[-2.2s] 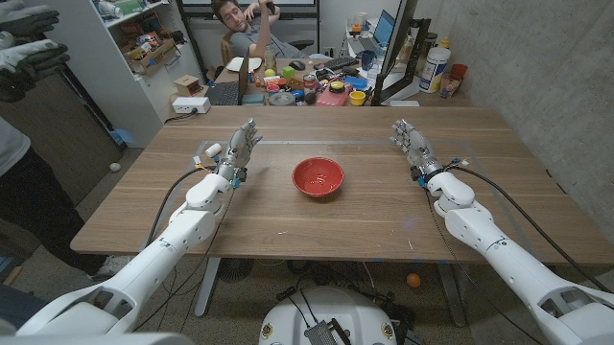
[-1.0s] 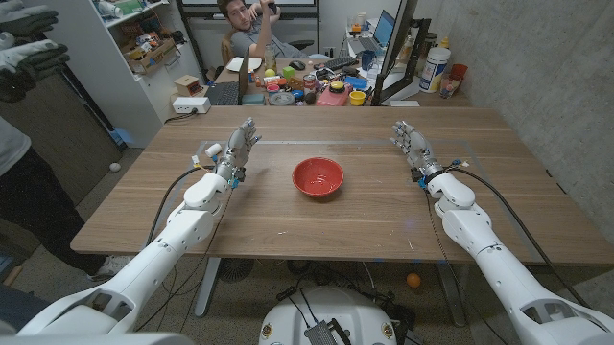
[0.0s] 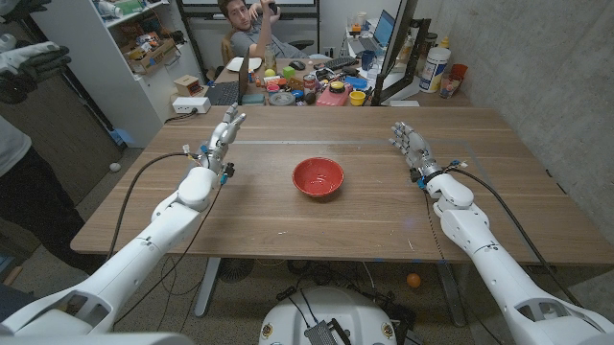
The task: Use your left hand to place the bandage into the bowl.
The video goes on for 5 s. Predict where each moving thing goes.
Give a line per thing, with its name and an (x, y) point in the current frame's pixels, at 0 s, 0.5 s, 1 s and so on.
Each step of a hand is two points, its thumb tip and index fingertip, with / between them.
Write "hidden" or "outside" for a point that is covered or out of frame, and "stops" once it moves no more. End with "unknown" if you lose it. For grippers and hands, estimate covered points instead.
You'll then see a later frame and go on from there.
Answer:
left robot hand: (245, 115)/(235, 104) (230, 105)/(218, 88) (224, 101)/(211, 78) (217, 96)/(205, 67) (210, 91)/(199, 57) (214, 101)/(202, 64) (216, 111)/(209, 77) (218, 121)/(215, 90) (220, 130)/(220, 101) (220, 140)/(224, 114) (216, 148)/(219, 123)

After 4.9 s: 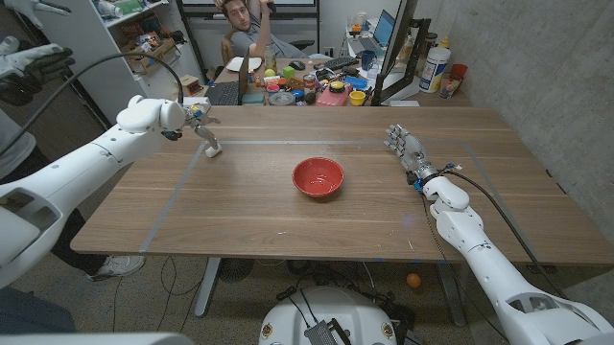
white bandage roll: (213, 150) (213, 150) (213, 150) (213, 150) (213, 150) (212, 150) (209, 150) (204, 150) (202, 145) (201, 134) (202, 117)
left robot hand: (217, 148)/(220, 123) (211, 149)/(214, 125) (212, 151)/(214, 125) (214, 152)/(216, 128) (215, 152)/(220, 131) (215, 152)/(222, 137) (211, 151)/(217, 143) (206, 150)/(211, 145) (204, 145)/(208, 140) (203, 135)/(207, 130) (203, 118)/(208, 112)

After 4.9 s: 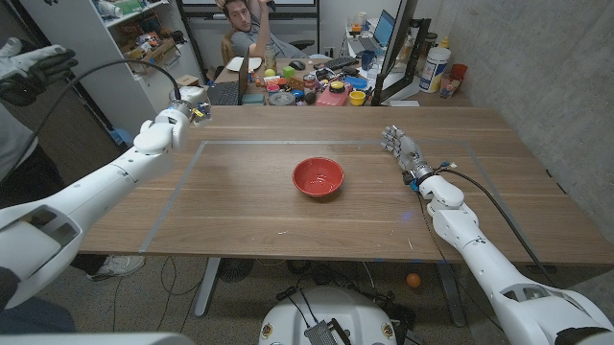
white bandage roll: (201, 120) (202, 107) (210, 100) (222, 98) (235, 98) (248, 98) (265, 103) (281, 109) (294, 117) (303, 128) (309, 139)
left robot hand: (203, 121)/(208, 115) (203, 108)/(208, 102) (211, 102)/(215, 94) (222, 100)/(226, 93) (234, 99)/(239, 92) (247, 98)/(252, 92) (262, 103)/(268, 98) (279, 107)/(285, 103) (292, 115)/(296, 112) (300, 124)/(304, 123) (307, 135)/(310, 135)
right robot hand: (381, 144)/(386, 129) (381, 144)/(386, 129) (385, 145)/(389, 130) (388, 146)/(392, 131) (391, 147)/(394, 132) (393, 148)/(397, 132) (395, 149)/(399, 135) (400, 153)/(403, 139) (406, 158)/(410, 144) (411, 161)/(415, 146) (415, 163)/(419, 147)

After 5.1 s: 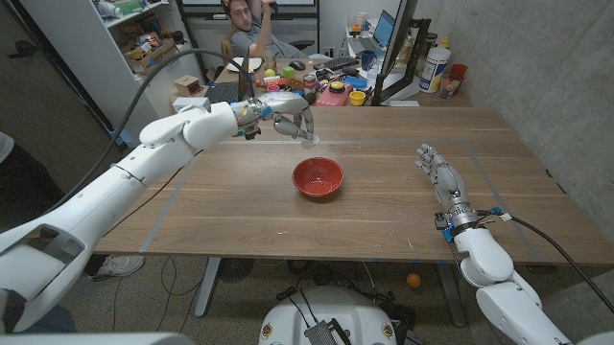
white bandage roll: (310, 142) (310, 149) (309, 157) (309, 165) (312, 174) (315, 183) stops
left robot hand: (308, 137)/(311, 137) (308, 145)/(311, 145) (308, 153)/(311, 152) (308, 161)/(311, 160) (311, 168)/(315, 165) (313, 174)/(320, 170) (312, 177)/(322, 168) (311, 166)/(322, 151) (309, 151)/(320, 131) (309, 130)/(316, 104) (307, 109)/(313, 80)

